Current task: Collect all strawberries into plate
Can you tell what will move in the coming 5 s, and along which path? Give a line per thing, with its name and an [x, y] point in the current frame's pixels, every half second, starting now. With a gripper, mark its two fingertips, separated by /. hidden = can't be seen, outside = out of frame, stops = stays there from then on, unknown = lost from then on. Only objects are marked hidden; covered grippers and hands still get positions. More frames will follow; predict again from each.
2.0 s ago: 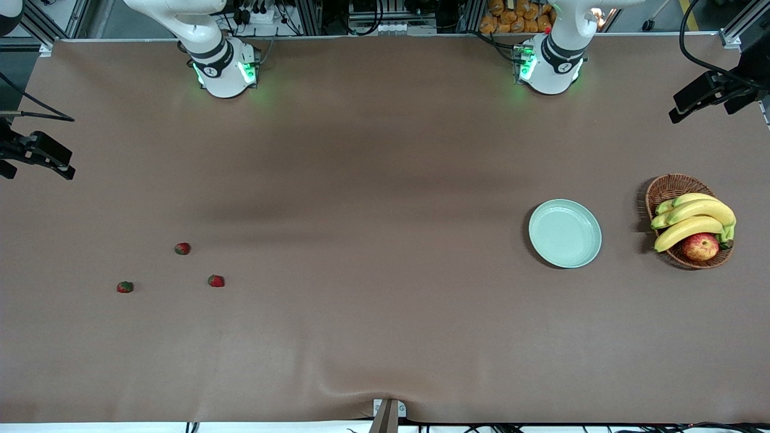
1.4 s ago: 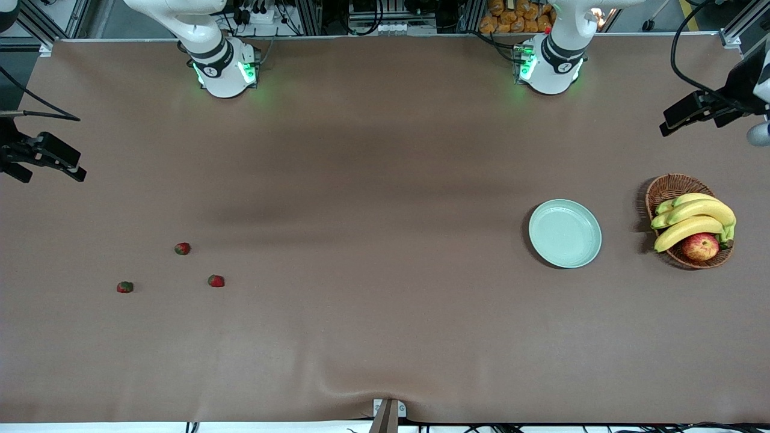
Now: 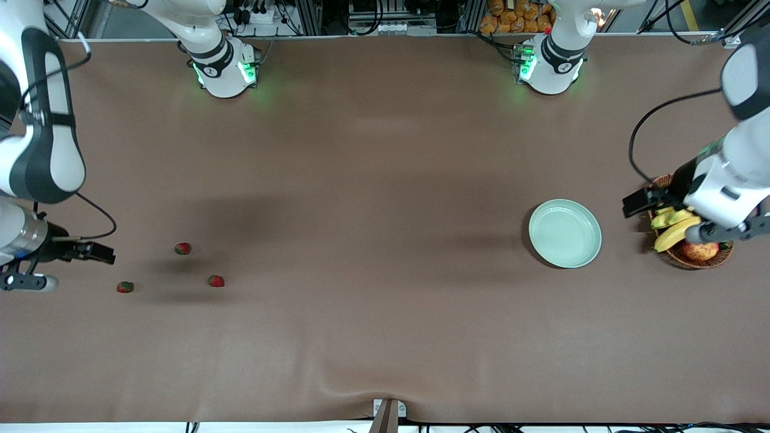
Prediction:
red and green strawberry: [125, 287] [125, 287] [125, 287] [125, 287] [125, 287] [125, 287] [128, 288] [158, 288] [243, 280] [316, 265] [374, 241]
robot's left gripper: [627, 214]/[672, 207] [591, 233]/[630, 227] [569, 235]/[606, 224] [557, 235]/[594, 224] [543, 238]/[579, 224] [531, 240]/[565, 224] stops
robot's right gripper: [71, 257]/[111, 260] [76, 277]/[111, 278] [92, 287]/[122, 288] [99, 288]/[127, 289] [108, 287]/[131, 287] [116, 287]/[127, 287] [119, 289]/[130, 289] [148, 291]/[158, 292] [223, 284]/[233, 288] [321, 259]/[330, 265] [402, 235]/[410, 242]

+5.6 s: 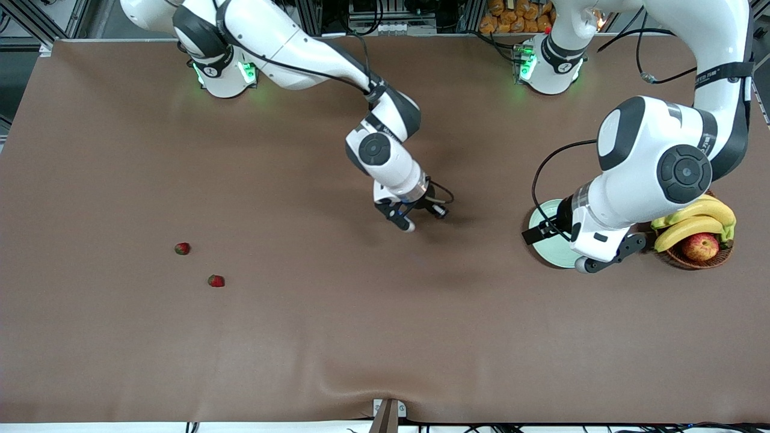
robot's left gripper: [528, 238]/[562, 221] [528, 236]/[561, 220] [522, 235]/[555, 219] [512, 230]/[545, 215] [486, 228]/[514, 208] [460, 228]/[483, 204] [436, 231]/[455, 208] [437, 231]/[455, 210] [439, 227]/[454, 209] [439, 221]/[451, 205] [440, 218]/[451, 204]
robot's right gripper: [435, 211]/[442, 217] [447, 202]/[455, 207] [443, 204]/[459, 217] [402, 236]/[419, 251] [329, 247]/[354, 260] [250, 265]/[279, 272] [212, 276]/[241, 280] [190, 282]/[215, 283] [205, 282]/[224, 283] [210, 284]/[221, 284] [205, 288]/[217, 289]

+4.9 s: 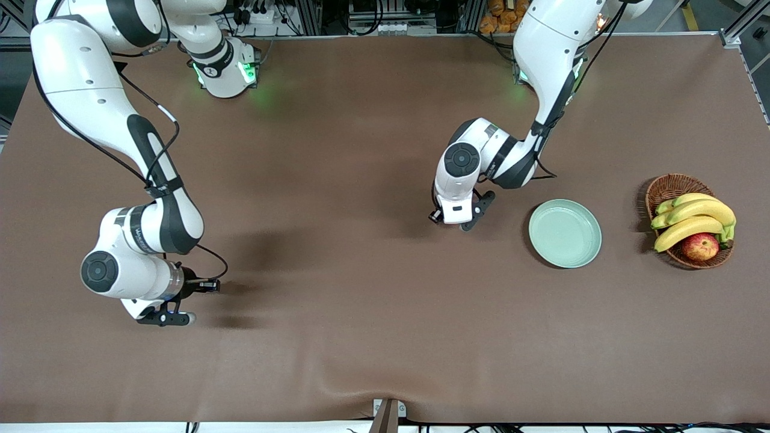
red strawberry: [215, 284] [229, 286] [254, 283] [320, 267] [373, 245] [426, 224] [457, 210] [467, 202] [472, 199] [474, 203] hidden
robot's left gripper: [439, 218]/[451, 204] [442, 216]/[448, 208] [468, 229]/[474, 220] [529, 237]/[536, 228] [553, 238]/[561, 230] [558, 244]/[565, 236] [557, 253]/[574, 236] [556, 258]/[577, 236] [552, 260]/[574, 238] [513, 250]/[536, 229] [484, 236]/[506, 213]
robot's right gripper: [204, 287]/[216, 288] [218, 288]/[231, 289] [241, 281]/[253, 283] [315, 264]/[326, 269] [392, 246]/[402, 252] [435, 226]/[444, 231] [451, 214]/[460, 219] [451, 210]/[468, 218] [424, 230]/[449, 244] [362, 251]/[390, 266] [276, 264]/[308, 274]

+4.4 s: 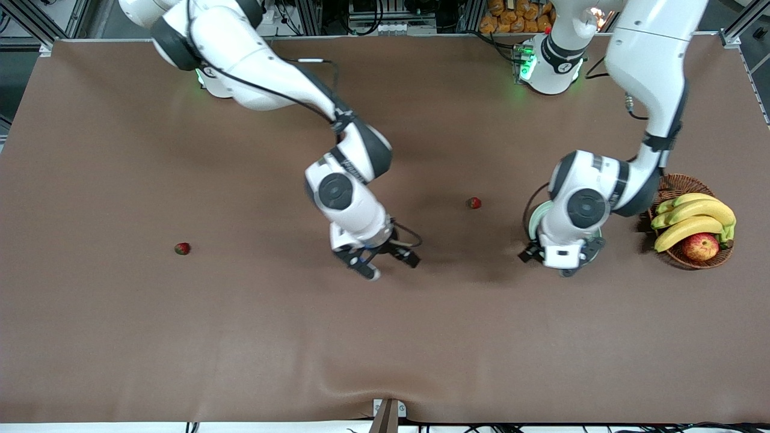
red strawberry: [474, 203] hidden hidden hidden hidden hidden hidden hidden hidden hidden [568, 229]
red strawberry: [183, 249] hidden hidden [183, 249] [183, 249] [183, 249] [185, 248] [196, 255] [211, 265] [284, 261] [368, 245]
robot's left gripper: [528, 254]/[551, 233] [491, 241]/[514, 220] [479, 226]/[493, 199] [471, 221]/[480, 193] [471, 219]/[479, 193] [473, 213]/[475, 203] [479, 219]/[482, 210] [535, 233]/[541, 223] [566, 237]/[573, 228] [575, 239]/[582, 231] [575, 243]/[586, 230]
robot's right gripper: [387, 247]/[413, 263] [299, 259]/[330, 272] [224, 266]/[256, 272] [164, 258]/[196, 260] [164, 251]/[195, 249] [161, 248]/[185, 246] [174, 246]/[194, 244] [177, 250]/[187, 249] [207, 264]/[217, 263] [279, 257]/[288, 259] [366, 243]/[375, 248]

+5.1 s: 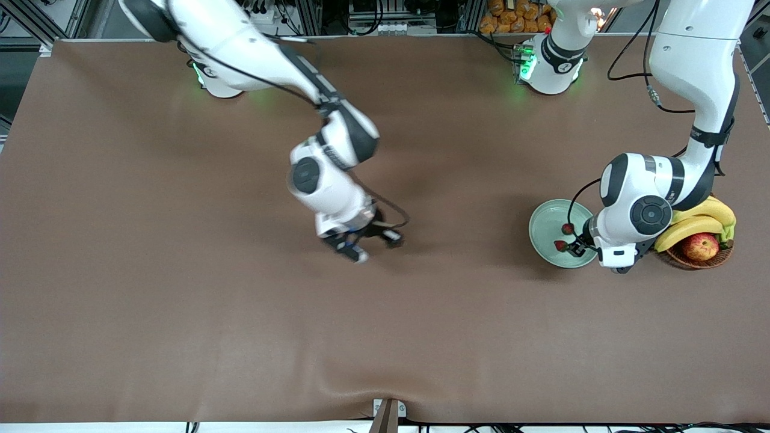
red strawberry: [393, 241] [444, 220] [449, 214] hidden [451, 218] [451, 218] [451, 218] hidden hidden hidden hidden
robot's left gripper: [573, 247]/[589, 228] [557, 249]/[580, 226] [536, 247]/[556, 222] [524, 246]/[544, 221] [479, 242]/[502, 220] [456, 233]/[479, 213] [450, 237]/[472, 217] [446, 233]/[467, 213] [443, 229]/[460, 214] [443, 228]/[455, 217] [444, 225]/[451, 219]
robot's right gripper: [392, 238]/[401, 243] [442, 217]/[451, 221] [444, 208]/[460, 215] [427, 225]/[451, 237] [387, 239]/[412, 256] [331, 248]/[361, 263] [237, 258]/[269, 268] [152, 255]/[189, 260] [80, 206]/[124, 209] [66, 170]/[112, 173] [61, 168]/[108, 171]

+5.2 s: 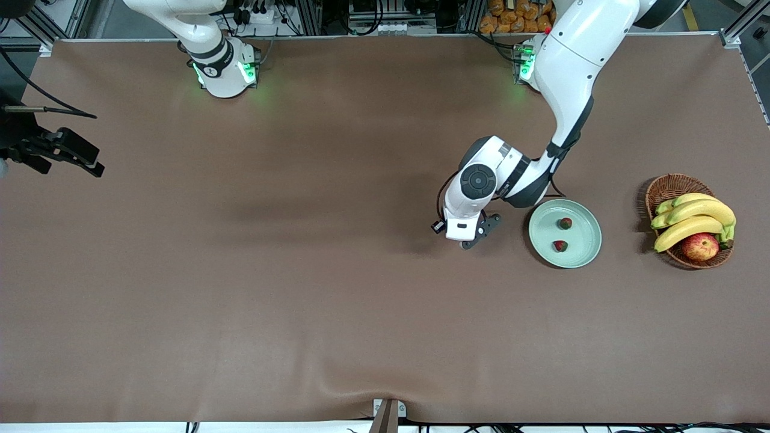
red strawberry: hidden hidden [521, 238] [545, 240] [569, 244] [582, 249] stops
robot's left gripper: [444, 226]/[451, 219] [451, 232]/[459, 225] [494, 243]/[502, 236] [543, 249]/[552, 243] [569, 252]/[578, 247] [571, 261]/[595, 249] [589, 261]/[621, 246] [614, 242]/[653, 226] [622, 216]/[669, 207] [611, 191]/[657, 196] [623, 183]/[670, 191]
robot's right gripper: [52, 170]/[101, 173] [42, 175]/[94, 174] [43, 176]/[95, 174] [45, 176]/[96, 175] [44, 176]/[95, 175] [36, 176]/[88, 175] [29, 167]/[82, 167] [15, 163]/[68, 164] [17, 163]/[69, 165] [24, 164]/[75, 165] [30, 165]/[81, 166]

